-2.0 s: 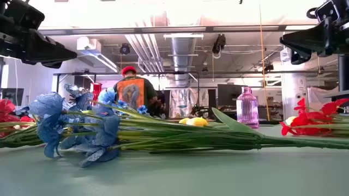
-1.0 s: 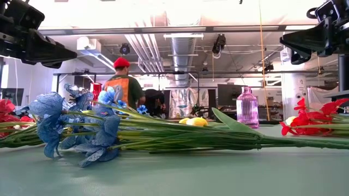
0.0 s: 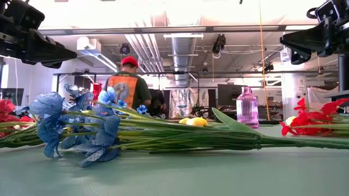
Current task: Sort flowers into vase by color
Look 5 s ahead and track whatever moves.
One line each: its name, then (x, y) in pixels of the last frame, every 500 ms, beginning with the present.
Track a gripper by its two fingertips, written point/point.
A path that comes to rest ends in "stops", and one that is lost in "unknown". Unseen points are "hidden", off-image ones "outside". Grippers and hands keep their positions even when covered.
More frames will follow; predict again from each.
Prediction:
robot's left gripper: (75, 49)/(75, 49) (75, 48)/(75, 48) outside outside outside (103, 25)/(103, 25) (109, 28)/(109, 28) (112, 29)/(112, 29) (111, 28)/(111, 28) (103, 16)/(103, 16) (103, 17)/(103, 17)
robot's right gripper: (281, 49)/(279, 50) (279, 47)/(278, 49) (279, 46)/(278, 48) (273, 30)/(272, 32) (251, 43)/(251, 45) (246, 66)/(246, 67) (240, 77)/(241, 79) (241, 86)/(244, 90) (249, 112)/(256, 113) (246, 116)/(256, 117) (233, 137)/(241, 135)

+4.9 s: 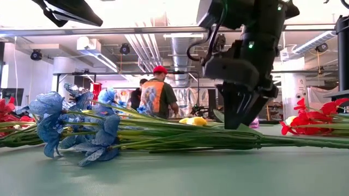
yellow tulip: (217, 124) (214, 123) (203, 62) (205, 27) (233, 27) (244, 36) (248, 47) (248, 59) (248, 67) stops
robot's left gripper: (103, 17)/(103, 17) (108, 8)/(108, 8) outside outside outside outside outside outside outside outside (64, 22)/(64, 22)
robot's right gripper: (232, 134)/(242, 132) (231, 137)/(232, 137) (195, 70)/(195, 70) (194, 0)/(194, 0) (234, 17)/(234, 17) (241, 21)/(241, 21) (244, 33)/(244, 33) (245, 44)/(248, 45) (235, 53)/(244, 56) (234, 52)/(248, 53) (238, 61)/(252, 62)

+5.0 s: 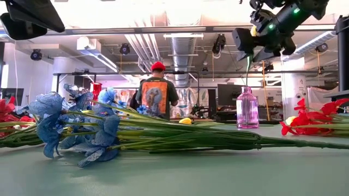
robot's left gripper: (64, 22)/(64, 22) (67, 20)/(67, 20) outside outside outside outside outside outside outside outside outside
robot's right gripper: (238, 61)/(252, 62) (237, 70)/(250, 75) (242, 72)/(253, 80) (240, 51)/(247, 63) (233, 36)/(238, 50) (233, 38)/(237, 52) stops

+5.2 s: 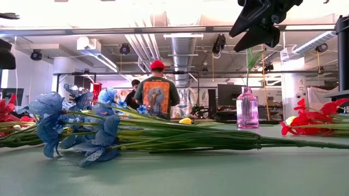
red flower bunch: (11, 120) (11, 120) (12, 120) (12, 120) (12, 118) (12, 114) (21, 89) (34, 37) (8, 6) hidden hidden
robot's left gripper: outside outside outside outside outside outside outside (40, 31)/(42, 29) outside outside outside

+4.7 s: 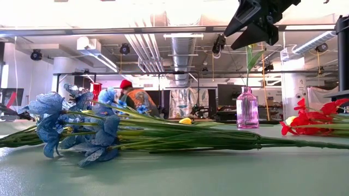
robot's right gripper: (226, 37)/(232, 49) (225, 37)/(232, 48) (225, 37)/(232, 48) (225, 37)/(232, 48) (225, 36)/(232, 48) (225, 36)/(232, 48) (225, 36)/(232, 48) (226, 36)/(232, 48) (226, 35)/(233, 48) (231, 12)/(229, 32) (221, 52)/(214, 68)

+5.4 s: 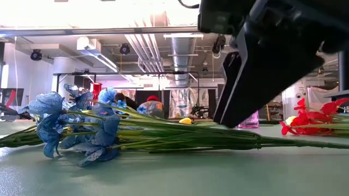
blue flower bunch: (150, 132) (158, 94) (165, 56) (164, 27) (149, 13) (140, 10) (133, 11) (134, 14) stops
robot's right gripper: (228, 120)/(220, 120) (219, 154)/(213, 148) (215, 108)/(215, 108) (173, 14)/(173, 15) (153, 19)/(153, 20) (145, 16)/(145, 17) (130, 19)/(131, 20) (131, 21)/(131, 22) (131, 18)/(131, 18) (131, 18)/(131, 18) (127, 19)/(127, 20)

